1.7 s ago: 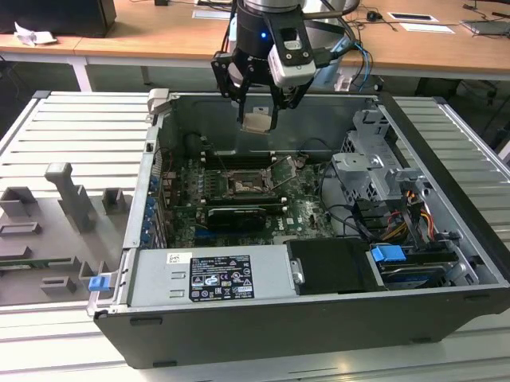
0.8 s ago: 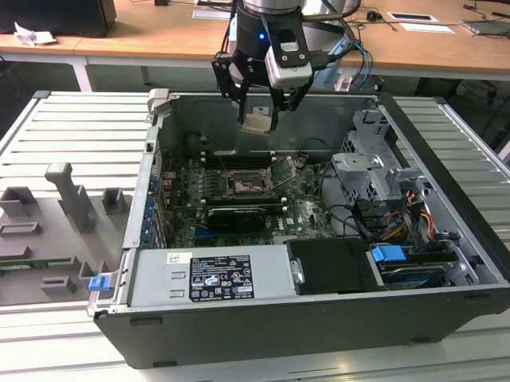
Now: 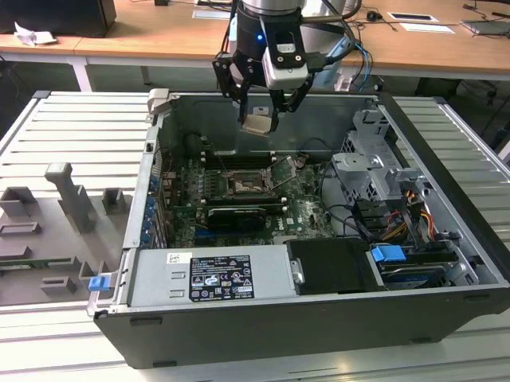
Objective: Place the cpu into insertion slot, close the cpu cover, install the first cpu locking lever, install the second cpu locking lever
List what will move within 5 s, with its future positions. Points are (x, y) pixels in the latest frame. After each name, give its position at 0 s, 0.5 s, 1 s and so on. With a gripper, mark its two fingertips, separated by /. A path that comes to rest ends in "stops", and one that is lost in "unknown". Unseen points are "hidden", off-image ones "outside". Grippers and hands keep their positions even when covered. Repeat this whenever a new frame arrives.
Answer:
gripper: (272, 132)/(245, 126) (272, 133)/(246, 126) (272, 133)/(246, 126) (272, 134)/(247, 126) (272, 135)/(247, 127) (273, 136)/(248, 127) (273, 138)/(250, 128) (273, 140)/(250, 129) stops

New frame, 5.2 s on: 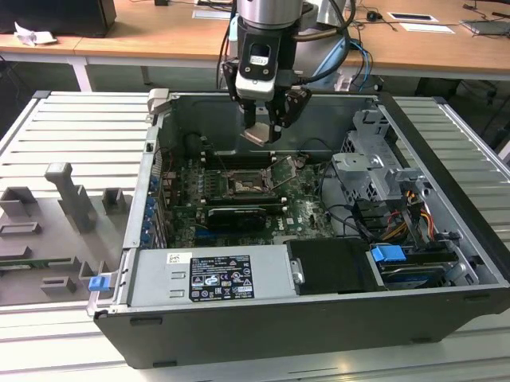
gripper: (272, 144)/(251, 132) (272, 145)/(252, 133) (272, 147)/(253, 133) (272, 148)/(254, 134) (272, 149)/(255, 134) (272, 150)/(256, 135) (271, 151)/(257, 136) stops

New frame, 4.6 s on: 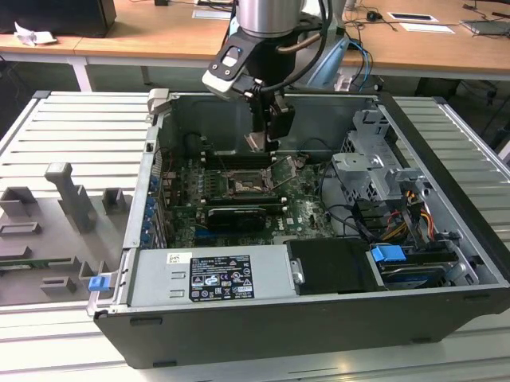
silver square CPU: (259, 142) (259, 143) (259, 144) (260, 146) (260, 147) (260, 150) (259, 152) (259, 154) (258, 158) (257, 160) (255, 161)
gripper: (270, 154)/(260, 137) (269, 155)/(261, 138) (268, 157)/(262, 139) (268, 158)/(263, 141) (267, 160)/(263, 143) (267, 164)/(263, 146) (266, 165)/(262, 148) (266, 168)/(261, 150) (265, 172)/(261, 155) stops

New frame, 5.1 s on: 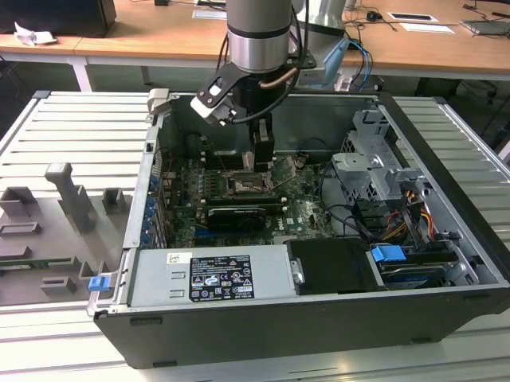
silver square CPU: (255, 162) (253, 163) (252, 166) (252, 169) (252, 171) (251, 172) (251, 173) (251, 174) (250, 175) stops
gripper: (262, 175)/(258, 157) (259, 175)/(256, 158) (258, 178)/(255, 160) (257, 182)/(254, 165) (257, 184)/(255, 167) (256, 185)/(254, 168) (256, 186)/(254, 169) (255, 185)/(253, 168) (254, 186)/(253, 169) (251, 190)/(250, 173) (250, 192)/(249, 175)

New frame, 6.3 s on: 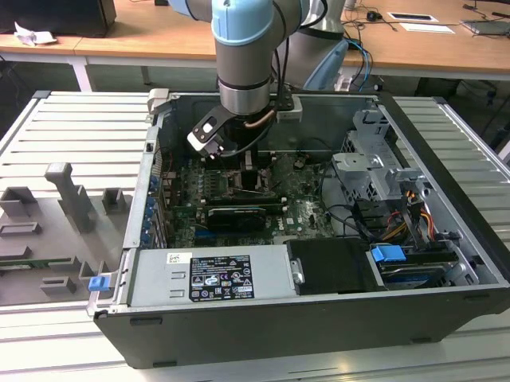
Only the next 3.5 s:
gripper: (250, 194)/(248, 178) (250, 195)/(248, 178) (250, 196)/(248, 177) (250, 194)/(248, 174) (250, 189)/(249, 178) (250, 183)/(250, 183) stops

